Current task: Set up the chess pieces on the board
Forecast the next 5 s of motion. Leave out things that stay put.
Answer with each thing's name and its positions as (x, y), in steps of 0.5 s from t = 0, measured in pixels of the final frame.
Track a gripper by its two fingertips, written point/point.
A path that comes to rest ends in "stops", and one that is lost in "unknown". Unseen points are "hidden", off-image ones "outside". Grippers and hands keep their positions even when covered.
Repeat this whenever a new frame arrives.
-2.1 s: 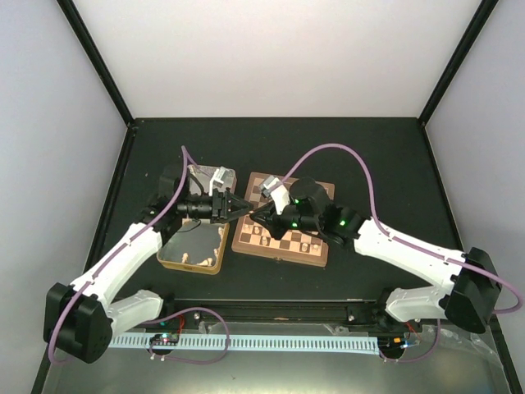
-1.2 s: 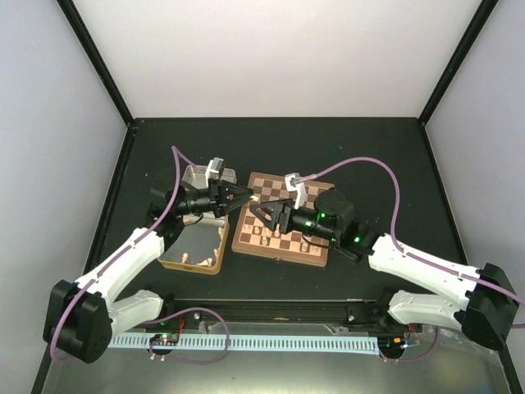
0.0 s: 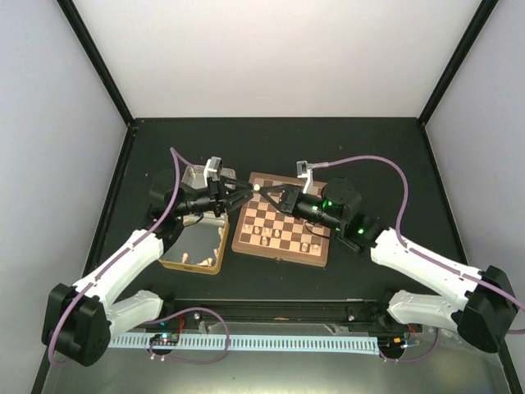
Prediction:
light wooden chess pawn: (257, 188) hidden hidden hidden hidden hidden (286, 235) stops
light wooden chess piece: (216, 253) (216, 253) (216, 253) (216, 253) (216, 253) (216, 253) (216, 253) hidden hidden hidden (221, 218)
left gripper: (252, 185)/(253, 195) (231, 190)/(231, 199) (215, 195)/(213, 204) (214, 202)/(211, 212) (213, 205)/(211, 214) (214, 210)/(212, 219) (217, 227)/(215, 234) (218, 240)/(215, 247) (218, 245)/(215, 251) (218, 236)/(216, 241) (218, 226)/(217, 230)
right gripper: (260, 189)/(260, 192) (272, 212)/(275, 214) (282, 231)/(287, 233) (281, 235)/(287, 237) (281, 236)/(287, 237) (281, 236)/(289, 237) (281, 227)/(289, 228) (281, 225)/(289, 227) (278, 223)/(284, 225) (270, 214)/(272, 218) (261, 206)/(260, 210)

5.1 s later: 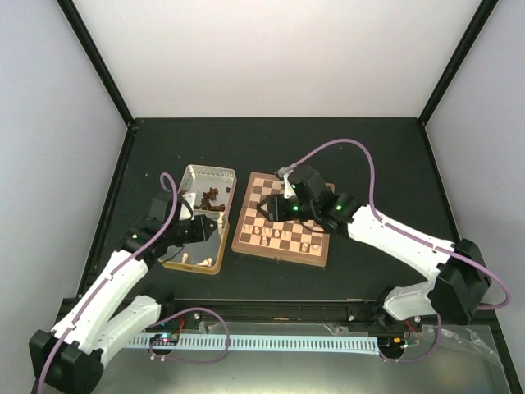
light wooden chess piece: (221, 218) (226, 219) (228, 219) (228, 218) (243, 211) hidden hidden hidden hidden hidden hidden
left gripper: (218, 223)/(217, 227) (223, 223)/(222, 227) (225, 223)/(224, 226) (224, 222)/(224, 226) (222, 222)/(221, 225) (221, 221)/(220, 224) (223, 222)/(222, 225) (197, 223)/(198, 232) (191, 223)/(193, 233) stops
right gripper: (259, 204)/(257, 209) (234, 207)/(235, 213) (224, 211)/(227, 216) (226, 212)/(228, 217) (243, 206)/(244, 211) (289, 226)/(293, 228) (295, 239)/(299, 241) (248, 243)/(252, 245) (236, 244)/(241, 245) stops

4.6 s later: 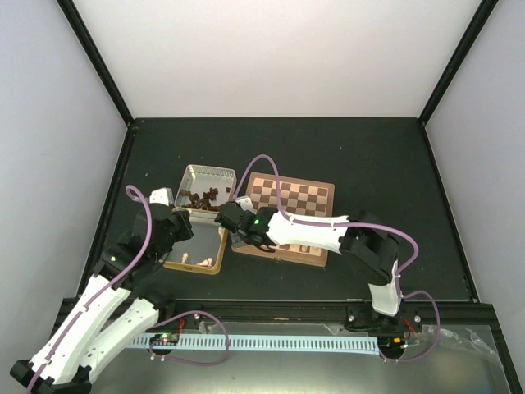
light wooden chess piece: hidden hidden hidden (240, 220) hidden hidden hidden hidden hidden (254, 238) (254, 238)
left gripper: (191, 223)/(193, 233) (192, 224)/(193, 234) (194, 225)/(195, 235) (234, 219)/(233, 223) (249, 238)/(245, 242) (259, 236)/(253, 242) (259, 236)/(253, 241) (260, 235)/(253, 241) (262, 235)/(252, 240) (257, 225)/(249, 231) (211, 220)/(206, 227)
right gripper: (235, 243)/(240, 245) (234, 243)/(241, 244) (234, 239)/(242, 241) (271, 225)/(278, 228) (292, 223)/(298, 227) (298, 225)/(304, 229) stops

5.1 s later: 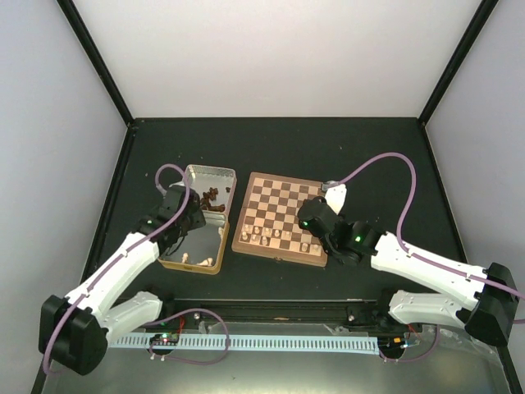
light wooden chess pawn: hidden hidden hidden hidden hidden hidden hidden hidden (213, 215) (228, 211) (230, 210)
left gripper: (204, 219)/(199, 227) (198, 217)/(190, 225) (194, 216)/(186, 224) (192, 215)/(184, 223) (190, 216)/(183, 222) (188, 216)/(183, 222) (185, 216)/(182, 221) (194, 219)/(191, 223) (214, 210)/(211, 217) (229, 206)/(226, 213) (231, 206)/(228, 214)
right gripper: (300, 225)/(306, 229) (300, 225)/(306, 229) (299, 225)/(305, 229) (297, 224)/(303, 228) (297, 224)/(303, 228) (297, 224)/(303, 228) (297, 224)/(303, 228) (284, 208)/(286, 225) (242, 214)/(246, 221) (229, 212)/(230, 218) (230, 210)/(230, 215)

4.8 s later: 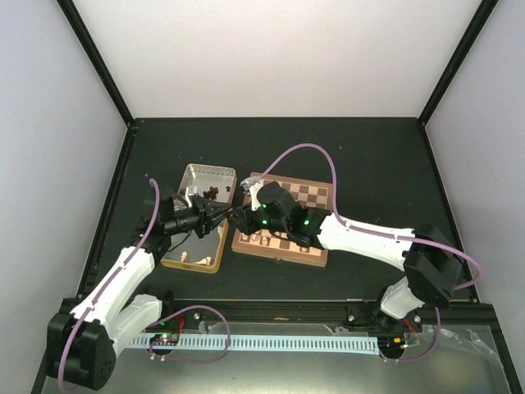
light wooden chess pawn: (231, 210) (230, 210) hidden hidden hidden hidden hidden hidden hidden (296, 236) (296, 236)
left gripper: (232, 207)/(229, 213) (230, 205)/(227, 215) (221, 194)/(218, 203) (215, 190)/(212, 199) (211, 193)/(208, 203) (209, 196)/(206, 205) (208, 196)/(205, 206) (208, 196)/(205, 206) (209, 197)/(206, 207) (209, 204)/(205, 215) (211, 220)/(207, 231)
right gripper: (230, 211)/(230, 216) (231, 210)/(231, 214) (260, 212)/(262, 217) (286, 232)/(290, 235) (290, 239)/(296, 240) (290, 240)/(295, 240) (290, 240)/(295, 240) (289, 239)/(295, 240) (288, 238)/(296, 238) (288, 234)/(296, 234) (290, 221)/(299, 222)

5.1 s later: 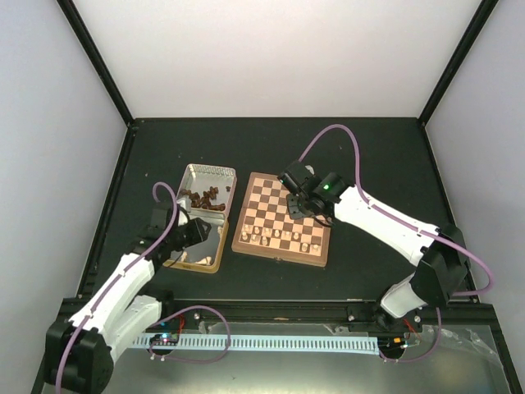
light wooden chess pawn: (220, 231) (218, 232) (216, 233) (212, 234) (211, 232) (212, 229) (214, 220) (229, 204) (242, 202) hidden (246, 195)
left gripper: (212, 226)/(208, 236) (214, 227)/(210, 237) (216, 228)/(212, 237) (213, 231)/(210, 236) (212, 230)/(209, 234) (213, 226)/(210, 231) (212, 217)/(211, 222) (231, 206)/(229, 210) (245, 204)/(243, 208) (248, 204)/(247, 209) (246, 194)/(246, 199)
right gripper: (291, 217)/(299, 218) (291, 218)/(299, 219) (290, 219)/(298, 220) (290, 220)/(298, 221) (288, 221)/(296, 222) (280, 218)/(287, 220) (249, 207)/(252, 214) (236, 202)/(240, 210) (242, 198)/(246, 204) (244, 198)/(247, 203) (244, 188)/(248, 193)

